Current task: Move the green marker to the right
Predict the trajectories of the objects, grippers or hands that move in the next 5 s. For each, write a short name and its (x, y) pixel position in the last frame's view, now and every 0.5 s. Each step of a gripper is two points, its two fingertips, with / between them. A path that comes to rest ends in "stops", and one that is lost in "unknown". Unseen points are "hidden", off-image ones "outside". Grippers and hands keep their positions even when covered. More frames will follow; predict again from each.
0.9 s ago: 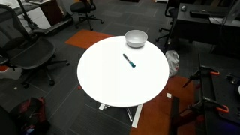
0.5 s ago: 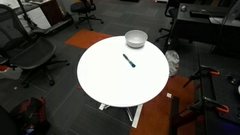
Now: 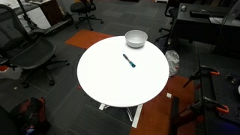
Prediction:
green marker: (129, 61) (129, 61) (129, 61) (129, 61) (129, 61) (129, 61) (129, 61) (129, 61) (129, 61) (132, 61) (138, 62)
gripper: outside (198, 29)/(190, 45) (170, 42)/(157, 52) (157, 50)/(143, 56) (145, 51)/(132, 55) (137, 52)/(125, 57) (134, 52)/(123, 57) (134, 54)/(123, 59) (133, 56)/(124, 61) (130, 58)/(127, 60) (130, 60)/(128, 61)

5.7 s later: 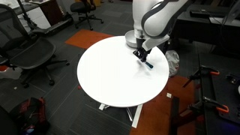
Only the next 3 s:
green marker: (146, 63) (154, 61) (155, 57) stops
gripper: (144, 60)/(142, 61) (154, 58)/(152, 59) (156, 54)/(153, 55) (156, 52)/(153, 53) (156, 52)/(151, 53) (158, 48)/(147, 52) (164, 44)/(151, 48)

